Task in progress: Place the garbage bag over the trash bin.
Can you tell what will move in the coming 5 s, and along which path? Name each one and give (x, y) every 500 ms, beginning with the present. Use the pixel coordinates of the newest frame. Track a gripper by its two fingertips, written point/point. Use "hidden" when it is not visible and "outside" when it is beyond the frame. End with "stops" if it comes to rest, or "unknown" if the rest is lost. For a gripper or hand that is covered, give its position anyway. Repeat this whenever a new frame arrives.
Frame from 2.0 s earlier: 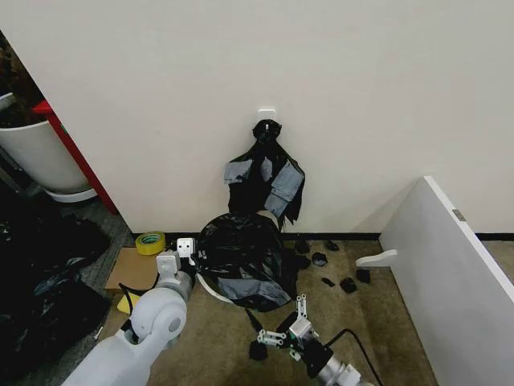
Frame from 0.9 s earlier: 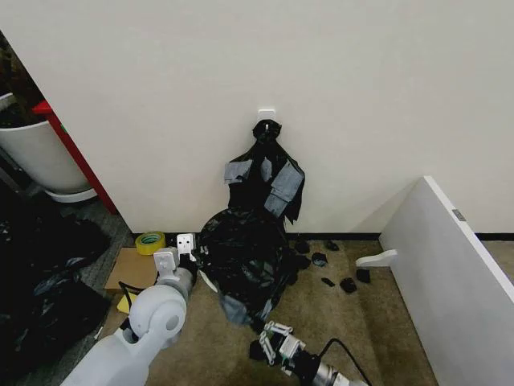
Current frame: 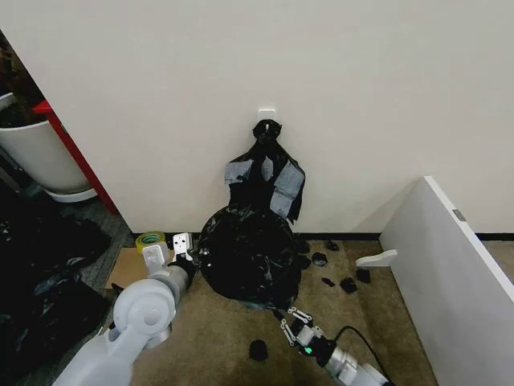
black garbage bag: (251, 257) (246, 259) (247, 262) (262, 269) (268, 274) (270, 277) (270, 278) (269, 277) (269, 275) (270, 271) (279, 273)
white trash bin: (250, 256) (246, 257) (247, 259) (262, 266) (267, 271) (268, 273) (269, 274) (267, 273) (269, 272) (269, 266) (278, 263)
robot's left gripper: (208, 246)/(209, 246) (205, 247)/(205, 247) (205, 252)/(206, 252) (224, 247)/(225, 247) (230, 252)/(230, 252) (232, 256)/(232, 256) (227, 254)/(228, 254) (229, 256)/(229, 256) (229, 255)/(229, 255) (229, 246)/(229, 246) (238, 249)/(239, 249)
robot's right gripper: (271, 301)/(269, 303) (299, 292)/(285, 310) (304, 251)/(281, 266) (277, 262)/(270, 263) (269, 259)/(269, 259) (271, 252)/(271, 252) (273, 254)/(273, 254) (259, 241)/(259, 241) (272, 243)/(272, 243) (264, 265)/(264, 265) (276, 273)/(276, 273)

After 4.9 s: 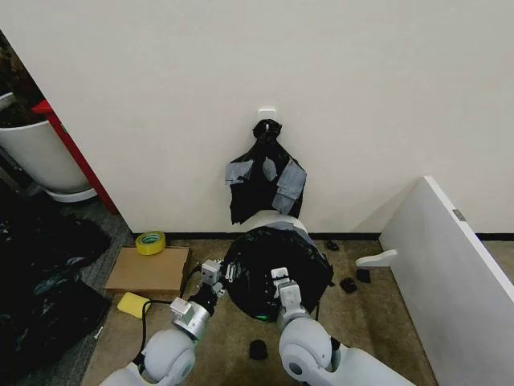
black garbage bag: (278, 272) (284, 276) (282, 275) (283, 276) (285, 277) (284, 276) (286, 277) (286, 272) (272, 263) (254, 272) (235, 258)
white trash bin: (276, 262) (283, 266) (281, 265) (283, 265) (285, 266) (283, 265) (284, 265) (284, 262) (271, 258) (255, 268) (237, 256)
robot's left gripper: (238, 247)/(238, 247) (243, 250)/(243, 250) (240, 247)/(240, 247) (243, 247)/(244, 247) (245, 246)/(246, 246) (242, 244)/(242, 244) (244, 245)/(244, 245) (244, 243)/(244, 243) (229, 238)/(229, 238) (213, 256)/(213, 256) (199, 263)/(199, 263)
robot's right gripper: (273, 275)/(273, 275) (279, 270)/(279, 270) (273, 259)/(272, 259) (283, 274)/(283, 274) (285, 262)/(285, 262) (281, 273)/(279, 273) (285, 272)/(285, 272) (286, 254)/(285, 254) (274, 256)/(265, 259) (268, 248)/(241, 267) (311, 247)/(277, 256)

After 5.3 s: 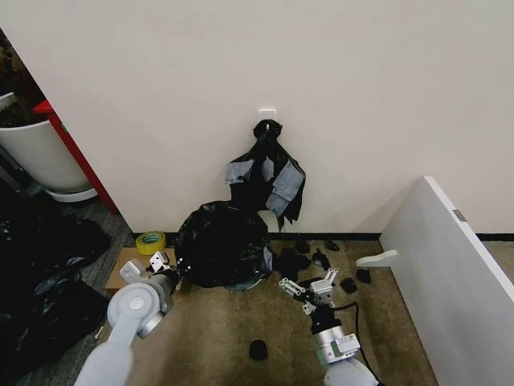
black garbage bag: (223, 246) (230, 248) (234, 249) (234, 247) (235, 247) (240, 245) (241, 254) (242, 273) (248, 289) (247, 293) (251, 298)
white trash bin: (226, 246) (234, 249) (240, 250) (240, 249) (241, 249) (245, 247) (244, 254) (243, 270) (250, 280) (253, 277) (256, 282)
robot's left gripper: (190, 261)/(191, 261) (198, 262)/(198, 262) (205, 261)/(205, 260) (203, 258)/(203, 258) (203, 258)/(203, 258) (209, 258)/(210, 258) (207, 257)/(207, 257) (204, 260)/(204, 260) (222, 252)/(222, 252) (223, 253)/(223, 253) (229, 256)/(229, 256)
robot's right gripper: (314, 250)/(281, 258) (295, 262)/(266, 274) (284, 271)/(257, 285) (295, 268)/(269, 286) (294, 269)/(272, 291) (302, 261)/(278, 279) (313, 269)/(292, 291) (348, 239)/(325, 250) (328, 224)/(307, 245) (307, 236)/(287, 262) (304, 238)/(285, 263)

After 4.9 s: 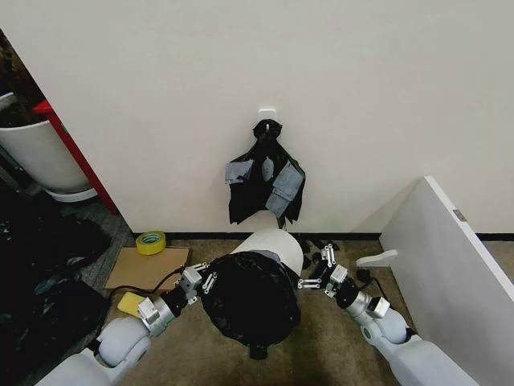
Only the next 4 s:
white trash bin: (256, 281) (256, 284) (252, 283) (253, 294) (250, 292) stops
robot's left gripper: (227, 256)/(227, 257) (232, 260)/(232, 260) (220, 256)/(220, 256) (219, 284)/(219, 284) (211, 289)/(217, 288) (202, 283)/(224, 278) (176, 235)/(209, 234) (103, 207)/(141, 201) (135, 211)/(172, 206)
robot's right gripper: (305, 237)/(285, 263) (307, 228)/(284, 249) (326, 213)/(300, 227) (308, 226)/(280, 245) (305, 229)/(277, 248) (306, 231)/(278, 249) (331, 226)/(299, 234) (386, 210)/(349, 215) (388, 221)/(350, 222)

